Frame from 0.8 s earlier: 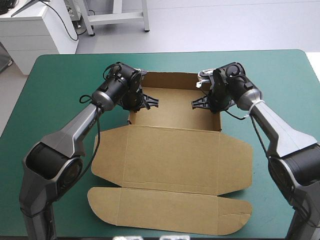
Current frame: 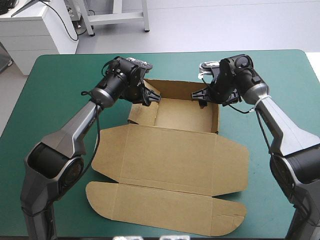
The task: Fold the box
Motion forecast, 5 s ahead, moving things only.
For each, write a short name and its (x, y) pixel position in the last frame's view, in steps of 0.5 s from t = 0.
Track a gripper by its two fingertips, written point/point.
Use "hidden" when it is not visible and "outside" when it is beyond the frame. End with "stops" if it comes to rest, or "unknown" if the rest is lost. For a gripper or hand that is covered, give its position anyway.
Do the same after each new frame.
brown cardboard box: (171, 154) (171, 154) (171, 154) (171, 154) (174, 153) (222, 137) (270, 120) (273, 121) (271, 124) stops
left gripper: (131, 103)/(148, 105) (115, 89)/(128, 93) (87, 138)/(94, 147) (80, 178)/(84, 179) (76, 184)/(79, 186) (76, 184)/(79, 186) (76, 183)/(80, 185) (76, 182)/(79, 184) (75, 181)/(79, 183) (74, 181)/(77, 183) (69, 184)/(73, 186)
right gripper: (202, 107)/(225, 106) (206, 98)/(231, 99) (205, 118)/(228, 119) (202, 123)/(222, 124) (207, 119)/(213, 119) outside outside outside outside (259, 91)/(280, 93) (263, 126)/(278, 127)

